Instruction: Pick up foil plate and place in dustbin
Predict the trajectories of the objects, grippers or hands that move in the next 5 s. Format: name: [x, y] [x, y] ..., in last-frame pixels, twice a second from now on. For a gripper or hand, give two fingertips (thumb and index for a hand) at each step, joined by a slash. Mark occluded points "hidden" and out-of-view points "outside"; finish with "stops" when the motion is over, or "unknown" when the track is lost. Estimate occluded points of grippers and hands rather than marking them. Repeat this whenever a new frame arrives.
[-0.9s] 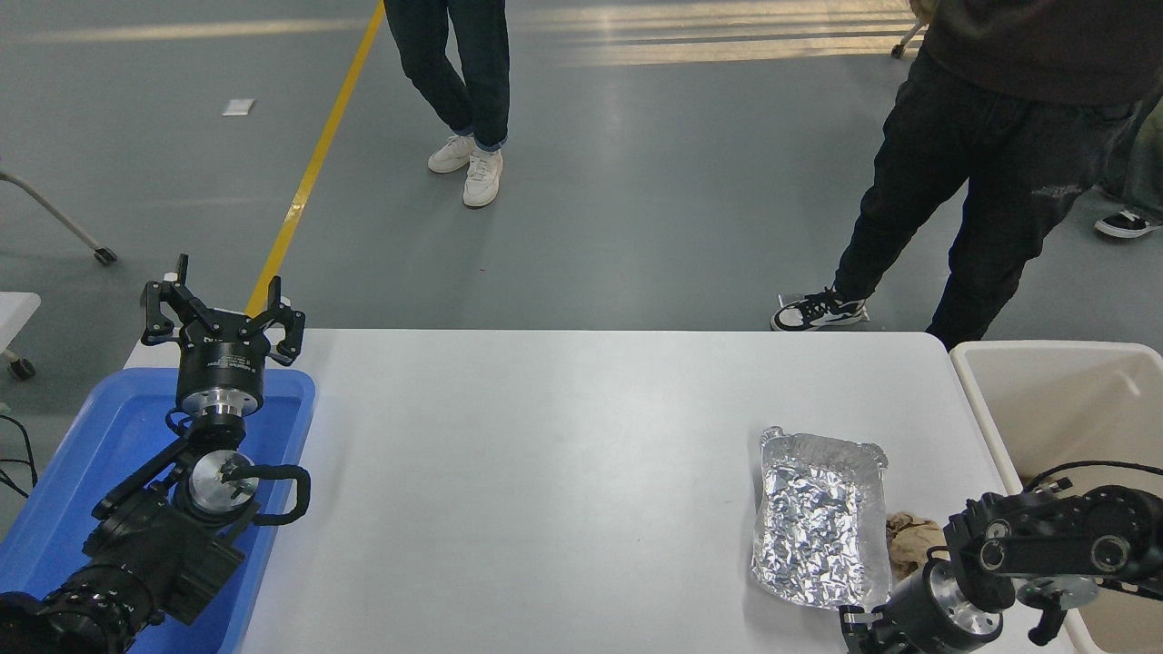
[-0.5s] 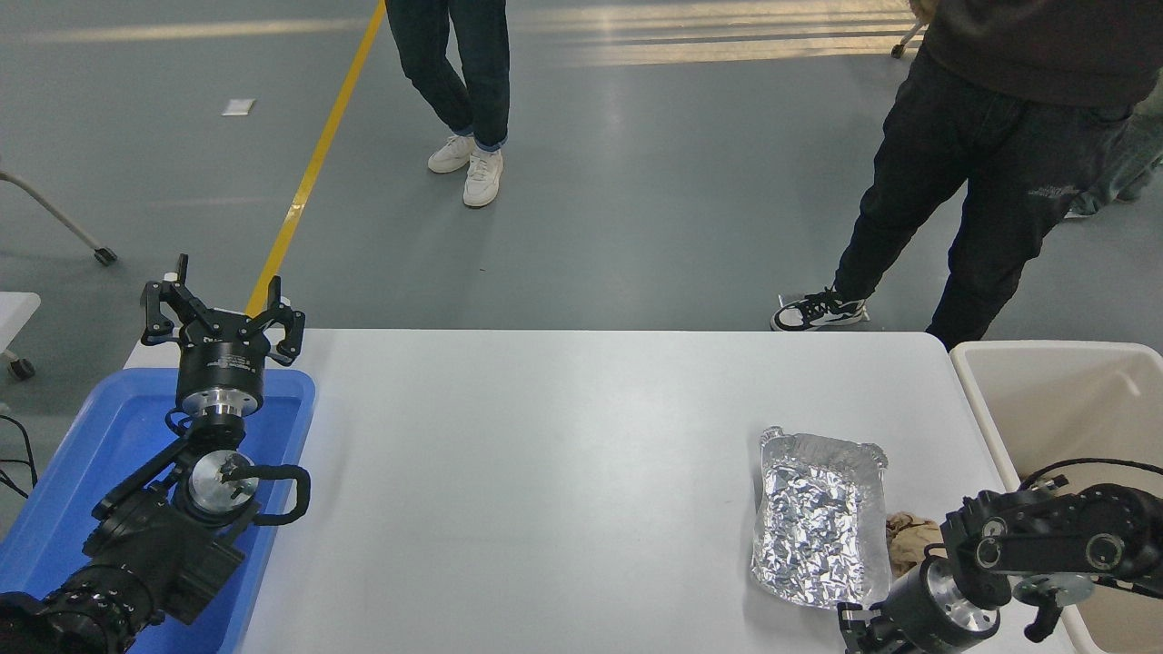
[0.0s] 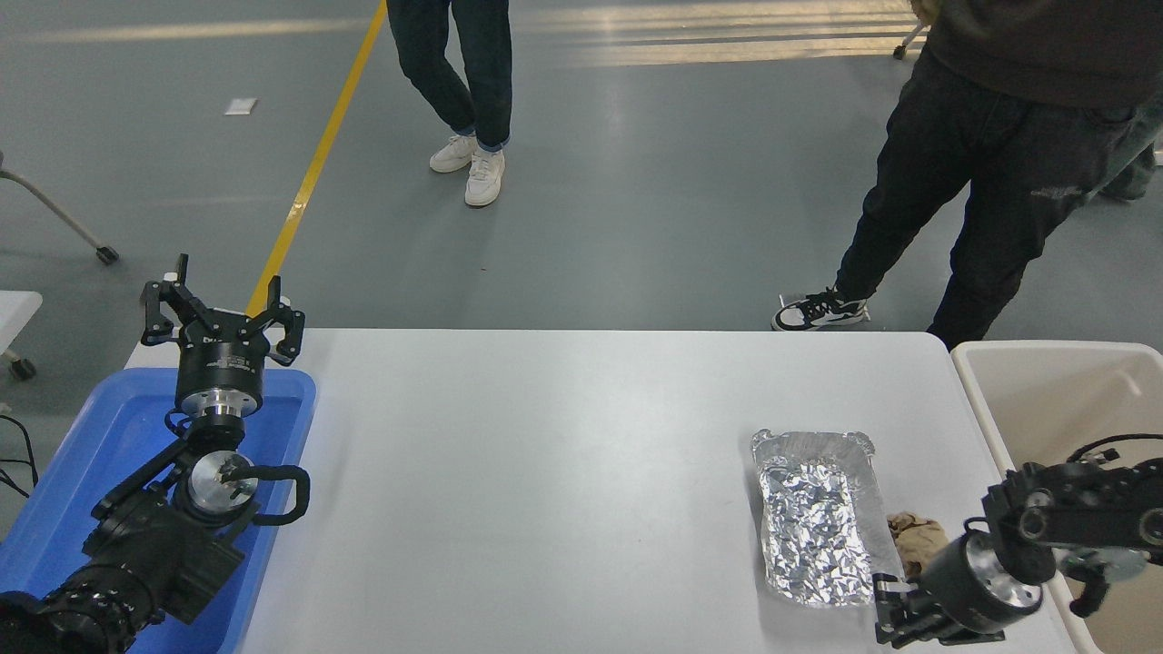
silver foil plate: [820, 518] [823, 518] [823, 518] [823, 518] [823, 518] [823, 518] [823, 518] [823, 518] [820, 518] [821, 514] [916, 450]
human hand: outside outside [1027, 138]/[1033, 160] [1015, 137]/[1023, 156] [952, 104]/[956, 133] [974, 121]/[981, 142] [921, 123]/[928, 142] [939, 128]/[948, 146] outside outside outside
robot's right gripper: [852, 631]/outside [942, 576]/[1032, 608] [927, 433]/[1028, 437] [882, 332]/[991, 320] [835, 312]/[946, 304] [857, 364]/[948, 347] [867, 435]/[942, 421] [835, 479]/[901, 469] [853, 491]/[853, 491] [857, 479]/[857, 479] [953, 406]/[953, 406]

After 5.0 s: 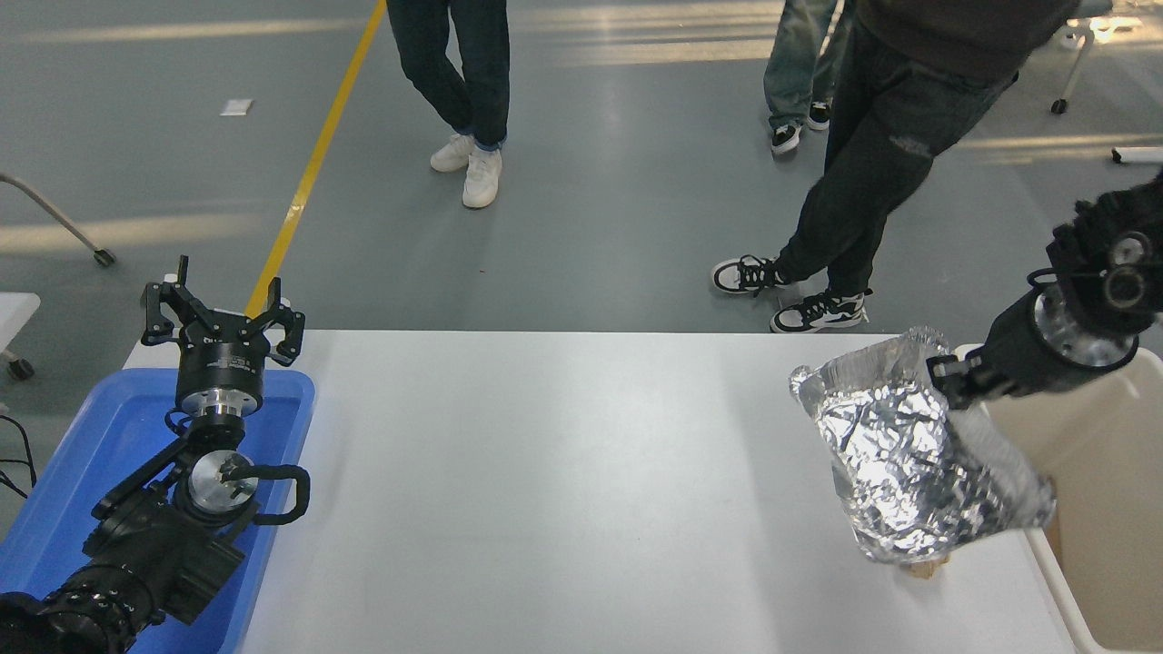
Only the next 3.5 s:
silver foil plate: [918, 449] [991, 397] [1097, 344] [1149, 395] [1130, 479] [1112, 552] hidden hidden
robot's right gripper: [957, 404]/[957, 404] [1043, 335]/[1043, 335] outside outside outside [1127, 482]/outside [1058, 353]/[1157, 361] [882, 398]/[978, 406]

